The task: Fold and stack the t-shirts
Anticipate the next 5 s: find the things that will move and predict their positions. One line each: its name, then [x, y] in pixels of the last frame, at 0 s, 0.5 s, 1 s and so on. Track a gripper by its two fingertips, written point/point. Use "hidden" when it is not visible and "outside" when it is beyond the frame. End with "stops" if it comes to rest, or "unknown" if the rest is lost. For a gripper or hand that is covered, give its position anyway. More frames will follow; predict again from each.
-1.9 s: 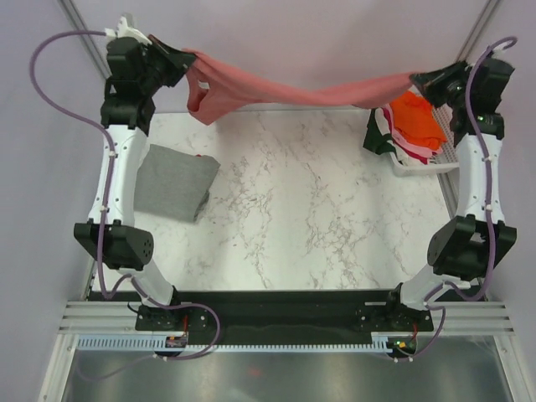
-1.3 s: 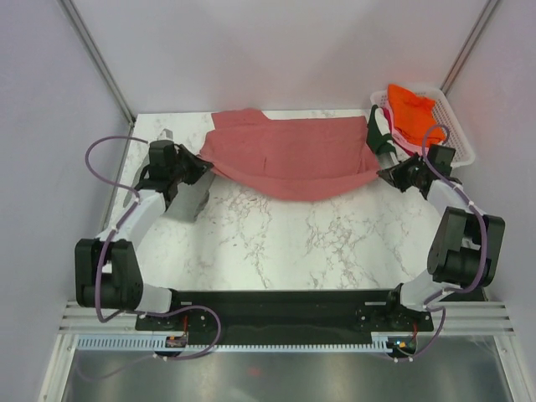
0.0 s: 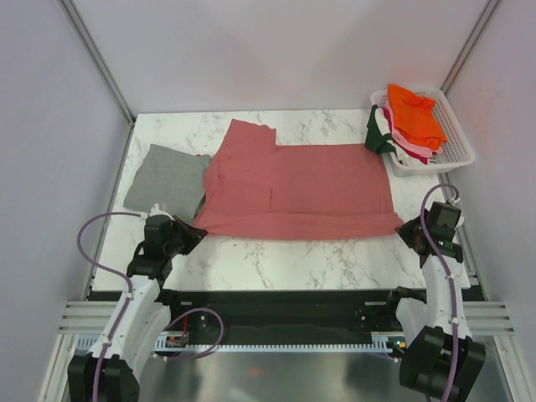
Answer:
folded grey t-shirt: [170, 183] [169, 183] [169, 183] [169, 183] [164, 181] [154, 179] stops
robot's left gripper: [204, 232]/[204, 232] [191, 245]/[201, 232] [185, 202]/[200, 188] [197, 194]/[212, 182] [178, 187]/[189, 172] [182, 175]/[196, 158] [207, 137]/[225, 123] [221, 136]/[238, 125] [229, 139]/[237, 133] [227, 139]/[227, 139] [216, 142]/[216, 142]
robot's right gripper: [398, 229]/[398, 229] [400, 228]/[409, 241] [385, 199]/[395, 209] [373, 188]/[384, 197] [371, 187]/[382, 196] [366, 183]/[378, 191] [351, 161]/[364, 168] [348, 159]/[361, 166] [347, 156]/[360, 162] [346, 156]/[359, 162] [343, 151]/[357, 157]

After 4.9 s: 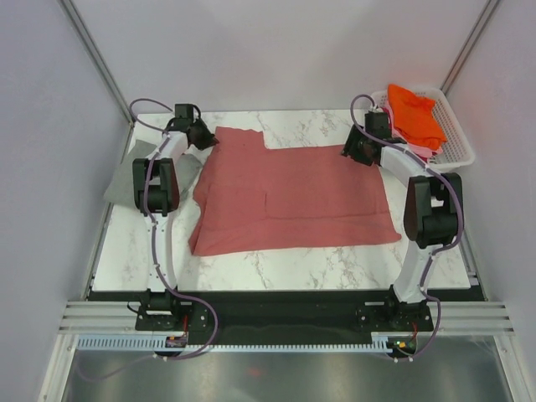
salmon red t-shirt: [286, 195] [284, 193] [282, 193] [282, 193] [282, 193] [282, 193] [284, 193] [285, 194] [287, 198] [288, 205] [288, 209]
robot's left gripper: [217, 143]/[217, 143] [211, 143]/[211, 143] [208, 144]/[208, 144] [208, 144]/[208, 144] [208, 144]/[208, 144] [210, 144]/[210, 144] [207, 137]/[207, 137] [204, 145]/[204, 145] [206, 152]/[206, 152] [207, 160]/[207, 160] [204, 170]/[204, 170]
robot's right gripper: [343, 153]/[356, 159] [346, 149]/[361, 153] [348, 143]/[362, 147] [349, 134]/[361, 138] [354, 137]/[356, 137] [353, 138]/[353, 138] [354, 135]/[354, 135] [359, 137]/[359, 137] [362, 142]/[362, 142] [375, 154]/[375, 154] [375, 160]/[375, 160]

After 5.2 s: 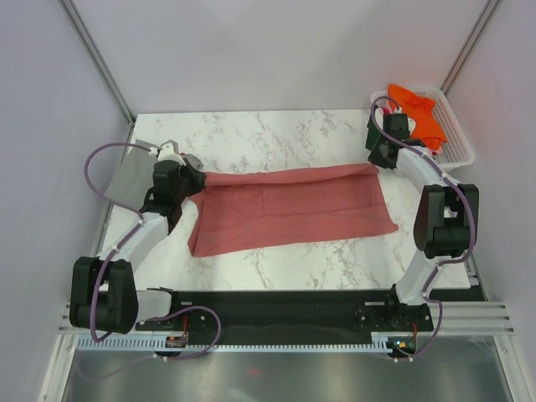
robot's left gripper: [204, 174]/[204, 174] [204, 190]/[204, 190] [201, 212]/[204, 211] [190, 212]/[207, 202] [194, 200]/[208, 191] [206, 189]/[216, 181] [202, 193]/[212, 185] [203, 192]/[213, 184] [203, 192]/[213, 184] [203, 192]/[213, 184] [207, 191]/[217, 183]
robot's right gripper: [376, 162]/[376, 162] [377, 170]/[377, 170] [378, 188]/[383, 191] [347, 177]/[358, 182] [266, 185]/[274, 186] [250, 193]/[258, 194] [246, 199]/[250, 200] [258, 218]/[259, 219] [252, 210]/[262, 211] [250, 201]/[258, 202] [259, 186]/[270, 187]

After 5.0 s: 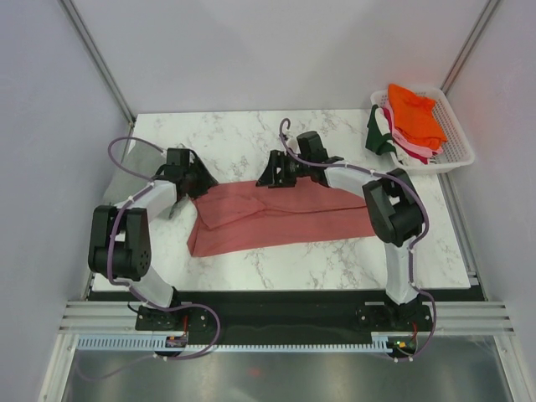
robot's left gripper: [207, 191]/[217, 183] [210, 195]/[220, 188] [211, 194]/[220, 186] [211, 194]/[220, 186] [211, 194]/[220, 186] [210, 194]/[220, 186] [210, 194]/[220, 186] [210, 194]/[220, 187] [210, 194]/[220, 187] [208, 194]/[220, 186] [206, 204]/[223, 193]
robot's right gripper: [257, 185]/[269, 187] [245, 196]/[254, 199] [244, 213]/[248, 214] [255, 226]/[259, 227] [266, 237]/[272, 238] [241, 203]/[252, 204] [231, 202]/[241, 205] [223, 219]/[232, 222] [221, 250]/[229, 252] [244, 226]/[255, 224] [320, 209]/[339, 211]

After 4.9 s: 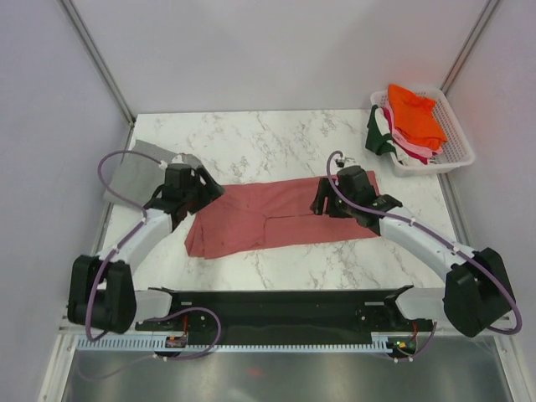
robot's left gripper: [206, 200]/[223, 189] [207, 229]/[221, 217] [207, 239]/[221, 227] [209, 246]/[222, 233] [216, 234]/[229, 221] [230, 198]/[243, 187] [254, 167]/[265, 159] [256, 152]/[267, 142] [248, 152]/[262, 138] [239, 167]/[252, 158] [253, 161]/[253, 161]
robot's right gripper: [312, 207]/[330, 208] [358, 207]/[374, 214] [364, 219]/[377, 226] [362, 220]/[375, 227] [363, 221]/[377, 228] [336, 239]/[352, 244] [252, 284]/[270, 280] [283, 196]/[305, 197] [308, 175]/[325, 182] [305, 162]/[314, 167] [308, 158]/[308, 158]

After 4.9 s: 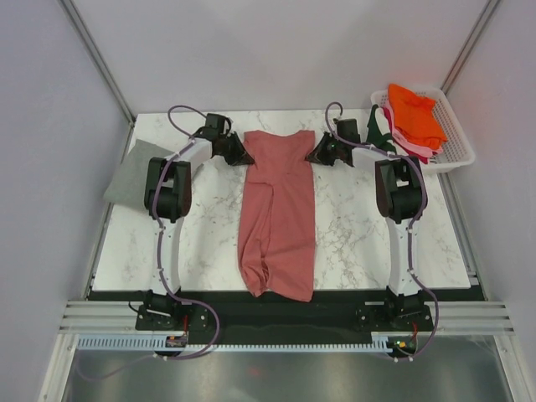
salmon red t-shirt: [278, 213] [275, 196] stops
robot's left gripper: [253, 163]/[253, 162] [244, 147]/[258, 134] [223, 173]/[244, 162] [210, 233]/[233, 223] [227, 258]/[243, 252] [233, 274]/[248, 269] [232, 273]/[247, 268] [230, 274]/[246, 268] [228, 265]/[242, 259] stops
robot's right gripper: [308, 160]/[308, 160] [310, 130]/[322, 140] [318, 173]/[333, 179] [330, 225]/[347, 229] [325, 258]/[338, 261] [313, 273]/[324, 274] [314, 270]/[314, 270] [307, 260]/[314, 260] [273, 268]/[279, 267] [266, 269]/[273, 268] [265, 269]/[271, 268]

